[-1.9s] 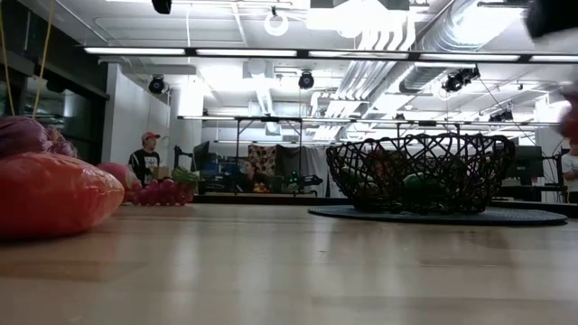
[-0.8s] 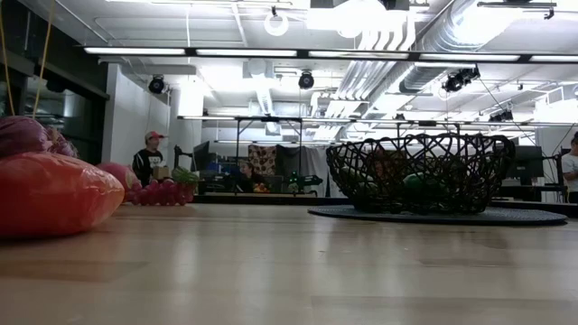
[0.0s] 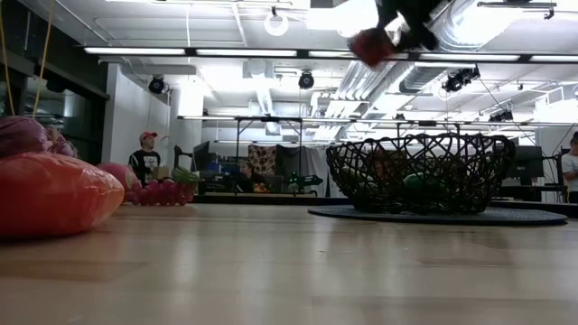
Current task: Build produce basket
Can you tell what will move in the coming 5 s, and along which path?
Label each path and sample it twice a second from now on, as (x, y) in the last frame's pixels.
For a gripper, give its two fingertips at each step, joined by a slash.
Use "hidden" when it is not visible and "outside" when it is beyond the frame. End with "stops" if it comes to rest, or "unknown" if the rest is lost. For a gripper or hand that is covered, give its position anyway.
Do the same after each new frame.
red bell pepper: (371, 47) (399, 151) (401, 175) (400, 183) stops
robot's right gripper: (364, 53)/(378, 66) (390, 159)/(412, 164) (388, 182)/(412, 186) (382, 182)/(418, 187) (379, 138)/(414, 150) outside/(367, 25) outside outside outside outside/(516, 51) outside

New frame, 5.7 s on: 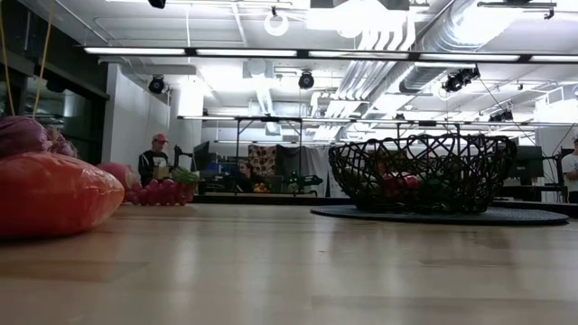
orange: hidden hidden hidden (295, 4) hidden hidden (389, 90) (451, 155) (456, 166) (453, 172) (451, 176)
robot's right gripper: outside outside outside outside/(307, 38) outside outside (388, 97)/(400, 104) (458, 160)/(461, 153) (445, 159)/(453, 154) (457, 180)/(461, 170) (462, 186)/(465, 171)

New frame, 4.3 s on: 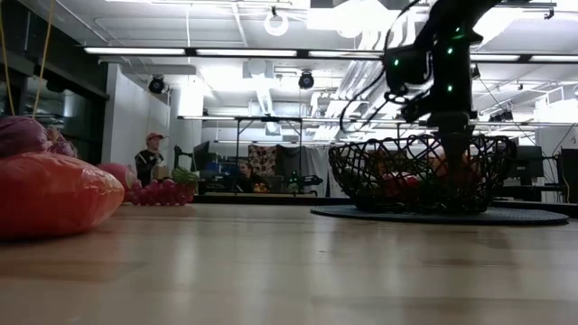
orange: (454, 171) (452, 174) (450, 178) stops
robot's right gripper: (453, 170)/(458, 164) (459, 186)/(462, 174) (457, 162)/(459, 151) (371, 81)/(392, 96) outside/(340, 32) outside/(338, 21) outside/(338, 10) (338, 8)/(338, 8) (339, 12)/(339, 12) (341, 20)/(341, 20) (343, 28)/(343, 28)

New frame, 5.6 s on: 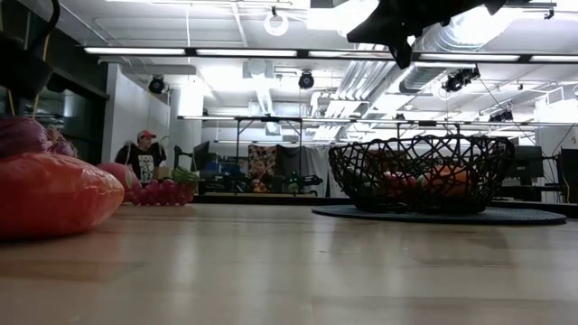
peach: hidden hidden hidden hidden (247, 1) (247, 2) (269, 3) (286, 7) (295, 13) stops
robot's left gripper: outside outside outside outside outside (241, 1)/outside (262, 1)/outside outside (291, 10)/outside (292, 8)/outside (290, 14)/outside
robot's right gripper: (347, 40)/(347, 40) (348, 46)/(348, 46) (345, 40)/(345, 40) (342, 32)/(342, 32) (342, 32)/(342, 32) (342, 32)/(342, 32) outside/(326, 26) outside/(316, 26) outside/(307, 34) outside/(302, 36) outside/(301, 32)

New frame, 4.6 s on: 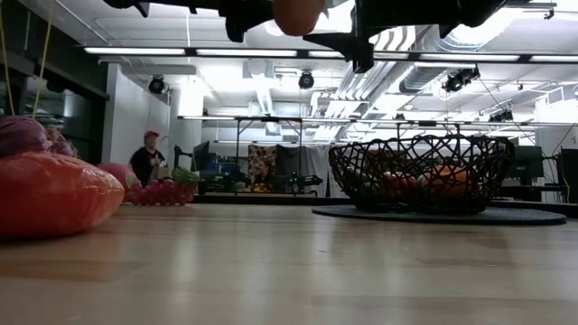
peach: (297, 13) (296, 14) (338, 7) (377, 33) (400, 95) (403, 137) (406, 173) (408, 180) stops
robot's left gripper: (291, 9)/outside (288, 12)/outside outside outside outside outside outside outside outside outside (208, 18)/outside
robot's right gripper: outside/(302, 36) outside/(301, 30) outside (374, 17)/(385, 42) (395, 108)/(407, 114) (397, 164)/(405, 161) (397, 170)/(406, 167) (402, 162)/(414, 162) (352, 66)/(371, 87) outside/(331, 44) outside/(330, 37)

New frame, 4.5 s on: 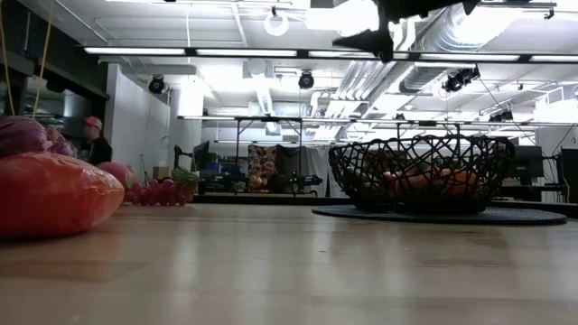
pink dragon fruit: (115, 182) (115, 182) (115, 182) (115, 182) (116, 182) (123, 168) (170, 70) (208, 11) (233, 11) (255, 11) (265, 10)
robot's left gripper: outside (208, 18)/outside (114, 131)/(142, 140) (91, 158)/(125, 169) (96, 175)/(127, 182) (110, 160)/(123, 161) (168, 75)/(175, 65) outside (215, 6)/outside (245, 0)/outside (253, 4)/outside
robot's right gripper: outside/(331, 44) outside/(330, 37) outside/(331, 41) (325, 3)/(333, 45) (325, 4)/(333, 47) (325, 7)/(334, 49) (325, 6)/(334, 49) outside/(326, 24) outside/(315, 13) outside/(294, 10) outside

